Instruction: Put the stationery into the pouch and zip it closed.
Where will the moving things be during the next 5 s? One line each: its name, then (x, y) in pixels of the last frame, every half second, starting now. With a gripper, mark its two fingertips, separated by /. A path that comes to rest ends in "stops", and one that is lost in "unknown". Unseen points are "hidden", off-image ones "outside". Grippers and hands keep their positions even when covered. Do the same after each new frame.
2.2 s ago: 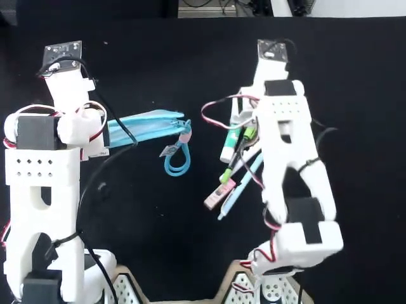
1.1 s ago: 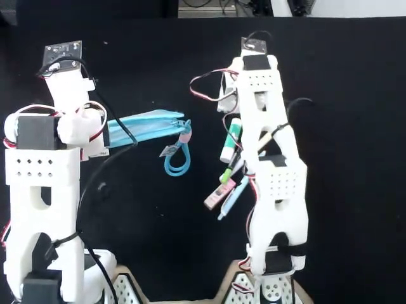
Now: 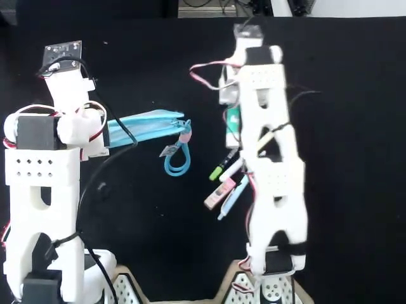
green and white glue stick: (233, 125) (303, 152) (317, 194) (317, 200) (321, 201) (296, 181) (224, 146) (156, 124) (142, 127) (142, 123) (143, 114)
right gripper: (226, 111)/(241, 111) (295, 135)/(310, 137) (309, 178)/(323, 178) (309, 184)/(324, 183) (312, 187)/(327, 185) (284, 165)/(300, 158) (212, 135)/(229, 124) (145, 119)/(163, 103) (130, 126)/(147, 110) (129, 123)/(145, 107) (130, 113)/(145, 99)

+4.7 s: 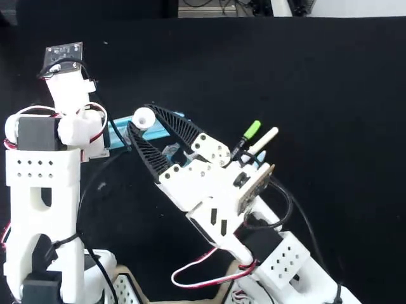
green and white glue stick: (143, 121) (142, 109) (136, 116) (130, 124) (127, 129) stops
pink eraser: hidden hidden hidden hidden (219, 194) (219, 194) (220, 193) (223, 192) (229, 202) (232, 208) (229, 208)
light blue pen: (242, 186) (242, 186) (242, 186) (242, 186) (242, 186) (242, 186) (242, 186) (243, 186) (251, 192) (254, 194) (254, 194)
right gripper: (129, 122)/(145, 105) (131, 108)/(145, 94) (176, 124)/(191, 115) (221, 139)/(237, 136) (238, 155)/(254, 153) (226, 170)/(244, 166) (220, 179)/(239, 175) (223, 179)/(242, 176) (224, 178)/(243, 175) (226, 188)/(247, 182) (221, 202)/(236, 196)

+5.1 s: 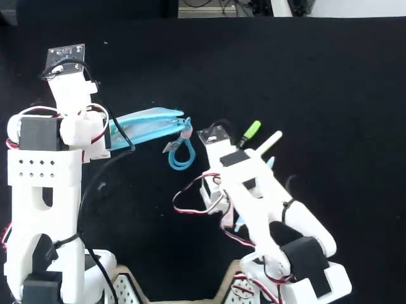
pink eraser: (228, 208) (249, 185) hidden hidden hidden hidden hidden (237, 149) (203, 142) (169, 134) (134, 127)
right gripper: (219, 205)/(233, 199) (242, 180)/(255, 174) (301, 185)/(314, 183) (314, 199)/(326, 195) (313, 201)/(324, 196) (311, 200)/(323, 195) (273, 178)/(286, 170) (226, 149)/(240, 139) (192, 141)/(206, 130) (158, 133)/(172, 121) (123, 125)/(138, 113)

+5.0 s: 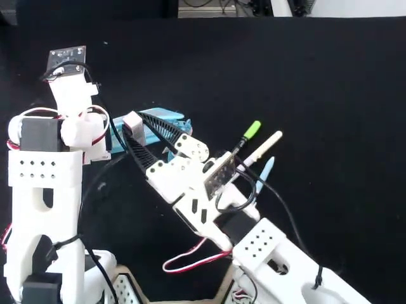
pink eraser: (134, 127) (136, 126) (138, 125) (145, 122) (157, 131) (147, 133) (150, 137) hidden hidden hidden hidden
right gripper: (123, 125)/(138, 113) (125, 124)/(139, 112) (127, 123)/(141, 111) (137, 129)/(153, 114) (145, 137)/(167, 122) (136, 136)/(156, 125) (140, 142)/(157, 129) (148, 139)/(166, 126) (157, 136)/(174, 124) (242, 113)/(261, 110) (247, 126)/(266, 130)

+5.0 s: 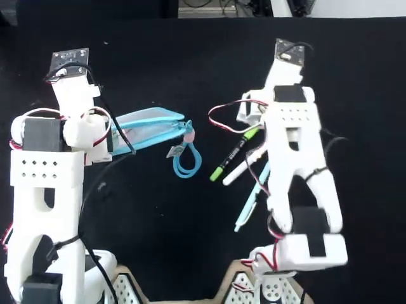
green and black marker: (235, 151) (235, 151) (235, 151) (235, 151) (235, 149) (237, 150) (236, 140) (224, 139) (198, 141) (181, 128) (170, 118)
right gripper: (247, 126)/(266, 130) (245, 129)/(264, 136) (246, 126)/(265, 133) (247, 120)/(267, 123) (245, 127)/(262, 129) (244, 125)/(256, 126) (235, 108)/(246, 108) (211, 105)/(226, 98) (185, 113)/(202, 103) (178, 113)/(197, 103) (169, 109)/(183, 99)

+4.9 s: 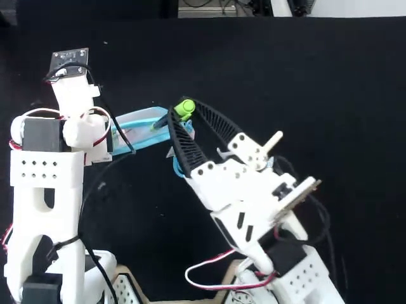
green and black marker: (171, 117) (165, 124) (156, 127) (147, 129) (143, 130) stops
white pen: (255, 160) (255, 160) (255, 160) (255, 160) (255, 160) (255, 160) (253, 160) (249, 159) (243, 164) (236, 170) (235, 172)
right gripper: (171, 108)/(185, 98) (164, 115)/(177, 105) (192, 114)/(208, 104) (222, 113)/(242, 104) (265, 134)/(283, 142) (261, 136)/(278, 144) (257, 134)/(272, 141) (253, 129)/(266, 133) (239, 129)/(250, 129) (227, 134)/(238, 132) (226, 139)/(237, 136)

